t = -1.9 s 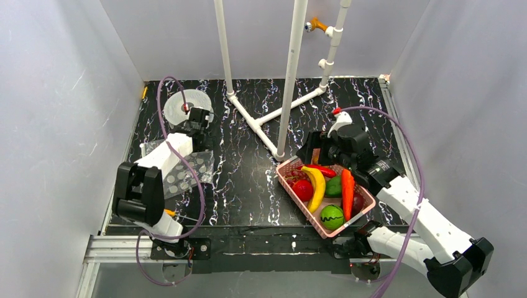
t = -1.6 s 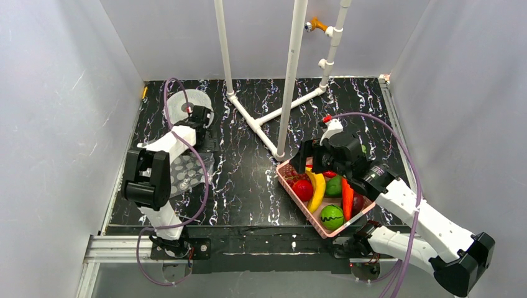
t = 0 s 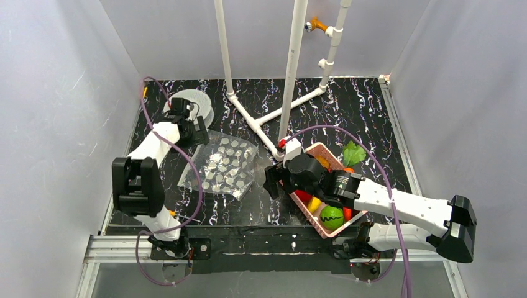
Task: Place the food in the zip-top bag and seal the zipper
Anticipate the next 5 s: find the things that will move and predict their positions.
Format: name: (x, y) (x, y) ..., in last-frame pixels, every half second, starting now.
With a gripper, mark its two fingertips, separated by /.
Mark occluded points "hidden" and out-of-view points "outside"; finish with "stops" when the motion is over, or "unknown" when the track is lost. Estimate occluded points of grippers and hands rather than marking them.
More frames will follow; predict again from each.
clear dotted zip-top bag: (221, 165) (223, 164) (228, 162) (231, 162) (231, 163) (231, 164) (231, 165) (232, 165) (235, 164) (237, 159) (239, 167)
robot's left gripper: (184, 149)/(205, 144) (189, 160)/(208, 151) (203, 158)/(208, 155) (213, 155)/(217, 152) (229, 145)/(232, 143) (213, 148)/(231, 143) (206, 159)/(225, 152) (215, 160)/(230, 152) (228, 156)/(230, 155) (234, 145)/(234, 145) (230, 156)/(230, 156)
robot's right gripper: (264, 185)/(285, 173) (263, 185)/(283, 172) (251, 195)/(271, 181) (250, 194)/(269, 181) (249, 195)/(269, 181) (249, 191)/(269, 178) (252, 189)/(272, 175) (252, 191)/(272, 178) (250, 193)/(270, 179) (241, 183)/(263, 173) (234, 206)/(250, 185)

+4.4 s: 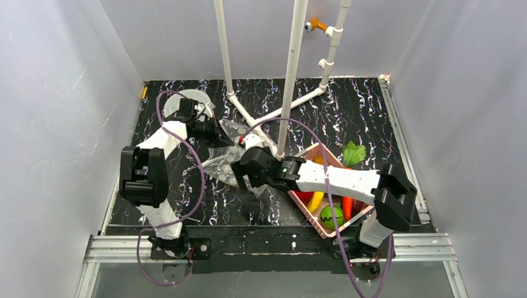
clear dotted zip-top bag: (235, 157) (239, 165) (236, 172) (234, 177) (234, 180) (234, 180) (234, 178) (233, 178) (222, 175) (183, 165) (197, 185)
robot's left gripper: (235, 144)/(235, 144) (229, 157)/(229, 157) (224, 166)/(224, 166) (219, 172)/(219, 172) (201, 163)/(212, 145) (191, 176)/(202, 165) (201, 179)/(205, 173) (206, 181)/(207, 179) (206, 173)/(206, 173) (164, 154)/(164, 154) (225, 171)/(225, 171)
robot's right gripper: (239, 183)/(261, 172) (235, 209)/(250, 188) (226, 213)/(240, 189) (222, 206)/(223, 205) (231, 203)/(231, 203) (239, 194)/(239, 194) (241, 195)/(241, 195) (241, 195)/(241, 195) (236, 201)/(243, 192) (238, 201)/(249, 190) (245, 189)/(259, 181)

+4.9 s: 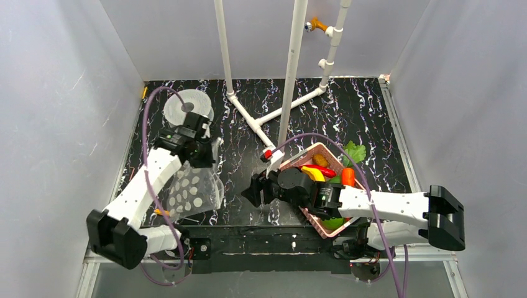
clear dotted zip-top bag: (195, 185) (212, 181) (211, 180) (212, 179) (214, 178) (217, 174) (205, 177) stops
yellow banana bunch: (315, 188) (315, 188) (315, 188) (315, 188) (315, 188) (315, 188) (315, 188) (315, 188) (314, 183) (312, 177) (291, 175)
orange carrot with green leaves: (349, 179) (349, 179) (349, 179) (349, 179) (349, 179) (349, 179) (349, 179) (349, 179) (343, 184) (335, 190) (323, 194)
robot's left gripper: (211, 165)/(211, 165) (236, 164)/(236, 164) (234, 164)/(234, 164) (235, 165)/(235, 165) (232, 164)/(233, 164) (229, 165)/(229, 165) (221, 158)/(221, 158) (223, 161)/(223, 161) stops
robot's right gripper: (242, 192)/(254, 183) (242, 182)/(257, 177) (235, 183)/(246, 180) (235, 184)/(243, 182) (241, 177)/(241, 177) (239, 175)/(239, 175) (248, 176)/(250, 175) (251, 173)/(265, 167) (311, 167)/(327, 171) (313, 184)/(327, 190) (318, 177)/(325, 178)

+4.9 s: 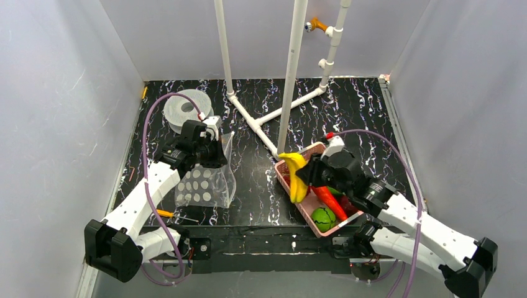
clear dotted zip-top bag: (207, 177) (208, 177) (208, 176) (211, 173) (213, 169) (210, 169) (210, 172) (213, 173) (217, 171) (221, 170) (223, 169)
yellow banana bunch: (296, 175) (255, 169) (237, 161) (237, 163) (239, 165) (237, 172) (240, 175) (243, 173) (242, 170) (241, 166) (233, 172)
robot's left gripper: (227, 161)/(227, 161) (228, 161)/(228, 161) (228, 160)/(228, 160) (228, 157)/(228, 157) (229, 158)/(229, 158) (226, 158)/(226, 158) (228, 159)/(228, 159) (233, 161)/(233, 161) (235, 160)/(235, 160) (238, 162)/(238, 162) (240, 161)/(240, 161)
robot's right gripper: (297, 172)/(304, 171) (254, 165)/(260, 162) (237, 157)/(244, 155) (241, 152)/(249, 150) (242, 162)/(249, 160) (238, 170)/(245, 169) (250, 172)/(257, 172) (241, 173)/(249, 173) (243, 163)/(252, 163) (239, 163)/(246, 163) (237, 159)/(245, 159)

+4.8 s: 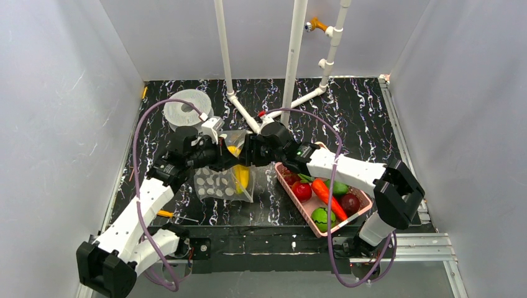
yellow banana bunch: (240, 169) (216, 180) (209, 183) (211, 184) (213, 185) (222, 184) (227, 189) (226, 188) (221, 187) stops
robot's left gripper: (238, 160)/(238, 160) (231, 156)/(231, 156) (230, 156)/(230, 156) (228, 156)/(228, 156) (224, 163)/(224, 163) (215, 152)/(215, 152) (217, 158)/(217, 158) (216, 155)/(216, 155) (225, 157)/(225, 157) (227, 160)/(227, 160) (227, 162)/(227, 162)
robot's right gripper: (236, 160)/(246, 159) (239, 170)/(255, 166) (238, 172)/(254, 167) (252, 166)/(252, 166) (239, 171)/(239, 171) (235, 166)/(235, 166) (237, 174)/(237, 174) (232, 176)/(233, 176) (242, 176)/(253, 169) (238, 179)/(253, 170) (239, 169)/(240, 168)

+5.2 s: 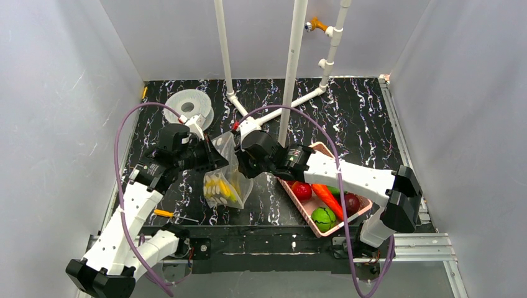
clear dotted zip-top bag: (226, 174) (223, 175) (222, 174) (223, 171) (203, 167) (209, 173) stops
yellow banana bunch: (221, 189) (220, 191) (221, 191) (226, 186) (198, 179) (200, 182) stops
orange carrot with green leaves: (321, 193) (321, 193) (321, 193) (321, 193) (321, 193) (321, 193) (321, 193) (321, 193) (322, 187) (314, 180) (281, 174)
robot's left gripper: (227, 162)/(227, 162) (215, 165)/(221, 165) (208, 166)/(220, 166) (213, 163)/(213, 163) (198, 150)/(198, 150) (219, 158)/(219, 158) stops
robot's right gripper: (239, 169)/(241, 168) (230, 170)/(230, 170) (228, 171)/(228, 171) (227, 168)/(227, 168) (218, 173)/(223, 170) (264, 180)/(278, 174) (313, 182)/(334, 185) (314, 193)/(335, 195) (319, 189)/(332, 188) (311, 172)/(325, 169) (246, 183)/(256, 182)

